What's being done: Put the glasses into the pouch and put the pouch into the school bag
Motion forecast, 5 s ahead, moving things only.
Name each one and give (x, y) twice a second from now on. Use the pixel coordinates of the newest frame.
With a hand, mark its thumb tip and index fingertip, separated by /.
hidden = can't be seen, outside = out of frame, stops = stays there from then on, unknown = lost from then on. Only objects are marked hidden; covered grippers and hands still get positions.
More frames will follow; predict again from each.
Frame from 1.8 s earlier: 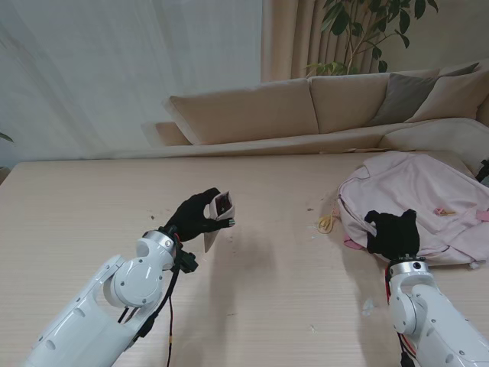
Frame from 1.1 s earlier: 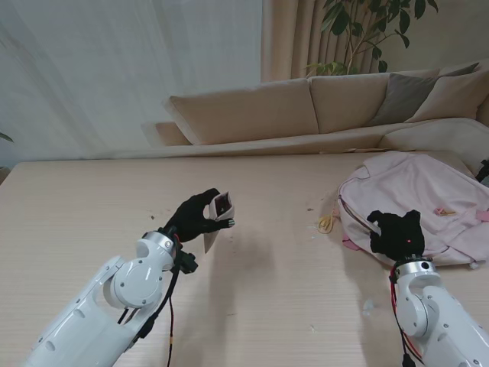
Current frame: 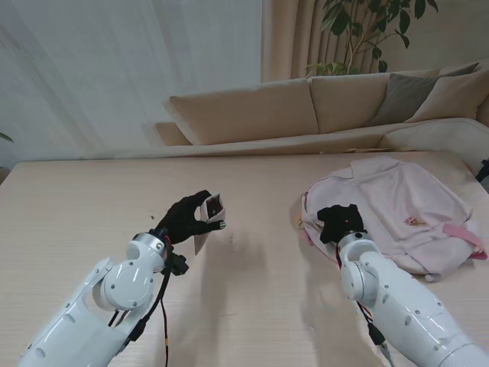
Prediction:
pink school bag: (390, 216) (346, 222) (329, 225) (311, 228) (301, 229) (302, 229) (302, 229) (303, 229) (303, 229) (301, 229) (299, 231)
pale pink glasses pouch: (209, 222) (202, 221) (204, 215) (206, 209) (212, 203) (231, 207) (243, 216) (257, 231) (262, 239) (261, 249) (256, 250)
left hand: (224, 225)/(210, 193) (217, 224)/(202, 194) (219, 217)/(201, 188) (221, 209)/(199, 182) (225, 203)/(202, 178) (244, 215)/(232, 184) (254, 228)/(246, 194) (264, 241)/(258, 206) (268, 248)/(263, 214) (259, 258)/(264, 224) (236, 243)/(231, 228)
right hand: (325, 232)/(320, 218) (280, 230)/(275, 218) (270, 223)/(266, 212) (260, 215)/(257, 206) (254, 207)/(251, 199) (252, 201)/(249, 193) (252, 200)/(249, 192) (252, 201)/(249, 193) (253, 205)/(249, 198) (249, 211)/(250, 201) (252, 214)/(247, 207)

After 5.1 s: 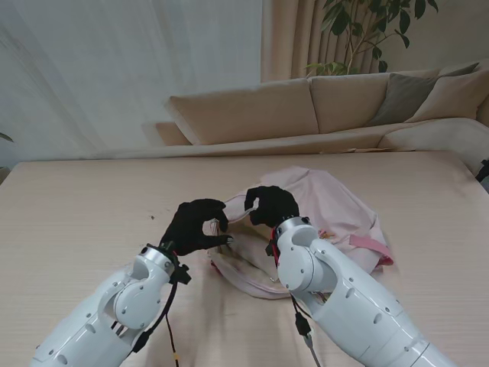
left hand: (231, 240)/(225, 229) (202, 237)/(203, 216) (207, 238)/(206, 217) (205, 240)/(203, 220) (203, 238)/(200, 218) (201, 237)/(198, 218) (200, 238)/(198, 222) (203, 243)/(202, 228) (212, 244)/(211, 235) (219, 240)/(217, 236) (221, 244)/(218, 236)
right hand: (252, 215)/(247, 208) (236, 248)/(234, 237) (228, 281)/(230, 238) (223, 285)/(228, 241) (229, 277)/(224, 244) (232, 274)/(224, 244) (238, 264)/(230, 243) (244, 252)/(237, 237) (248, 240)/(241, 224) (249, 235)/(243, 220) (250, 233)/(244, 218)

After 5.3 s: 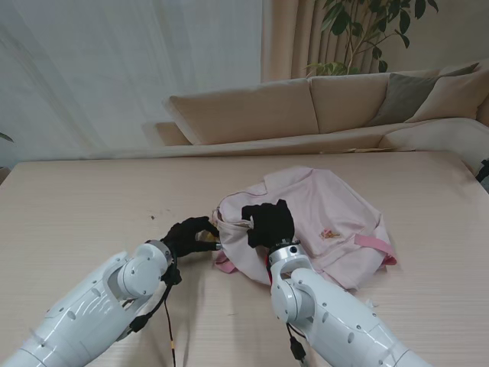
left hand: (220, 246)/(218, 234) (221, 245)/(215, 232) (222, 247)/(217, 236) (221, 250)/(216, 241) (215, 258)/(205, 246) (211, 252)/(199, 244) (210, 248)/(198, 243) (212, 247)/(199, 241) (213, 246)/(200, 240) (215, 245)/(202, 238) (215, 244)/(204, 239)
right hand: (249, 232)/(244, 217) (249, 231)/(244, 216) (249, 231)/(243, 217) (248, 231)/(243, 217) (249, 229)/(244, 215) (238, 242)/(238, 226) (228, 234)/(231, 216) (224, 224)/(219, 203) (223, 218)/(208, 196) (229, 229)/(204, 210) (229, 231)/(214, 225)

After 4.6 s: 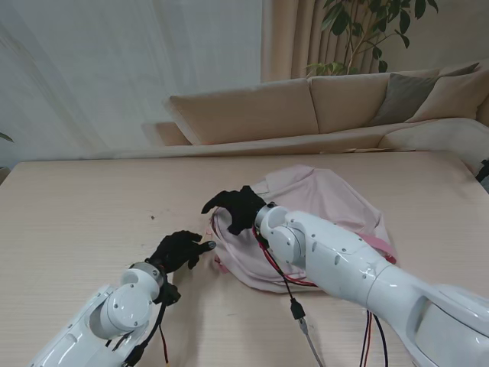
pink school bag: (301, 229) (302, 229) (308, 229) (332, 231) (335, 232) (335, 236) (334, 239) (334, 239) (336, 240) (342, 243) (346, 247)
left hand: (215, 245)/(202, 238) (215, 244)/(205, 239) (222, 233)/(214, 229) (233, 236)/(227, 227) (216, 271)/(210, 258) (228, 258)/(224, 245) (227, 245)/(220, 235) (224, 244)/(216, 234) (225, 245)/(219, 235) (226, 245)/(219, 235) (230, 245)/(224, 234)
right hand: (230, 230)/(203, 212) (228, 231)/(216, 227) (241, 222)/(231, 213) (270, 210)/(268, 199) (274, 209)/(275, 195) (274, 210)/(270, 190) (264, 216)/(241, 194) (262, 229)/(236, 217) (265, 236)/(245, 233) (267, 232)/(256, 228) (272, 214)/(271, 202)

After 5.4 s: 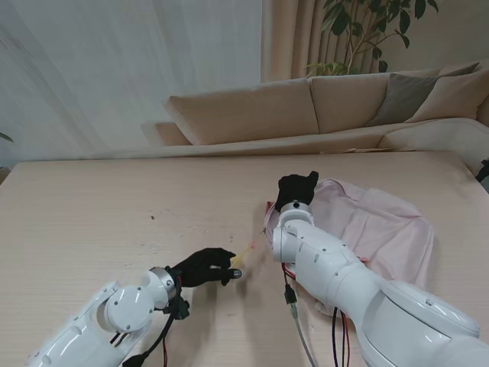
left hand: (240, 274)/(235, 255) (245, 288)/(241, 268) (231, 266)/(226, 252) (229, 266)/(225, 252) (229, 265)/(224, 250) (224, 250)/(219, 237) (233, 249)/(228, 237) (245, 277)/(240, 261) (261, 291)/(255, 276) (264, 294)/(255, 277) (243, 261)/(242, 243)
right hand: (278, 209)/(280, 195) (279, 209)/(282, 195) (269, 206)/(254, 190) (276, 232)/(248, 221) (278, 232)/(261, 226) (269, 219)/(261, 207) (267, 209)/(268, 196) stops

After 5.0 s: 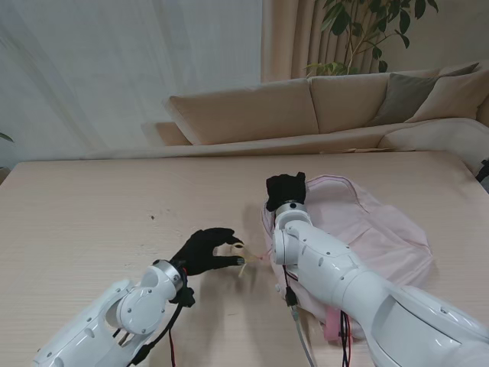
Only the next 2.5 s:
left hand: (243, 261)/(242, 243) (241, 241)/(241, 216) (216, 208)/(215, 190) (215, 211)/(214, 194) (217, 214)/(216, 195) (211, 215)/(209, 197)
right hand: (269, 208)/(270, 193) (255, 199)/(254, 180) (257, 185)/(261, 162) (269, 215)/(268, 192) (271, 224)/(269, 201) (268, 223)/(266, 201)

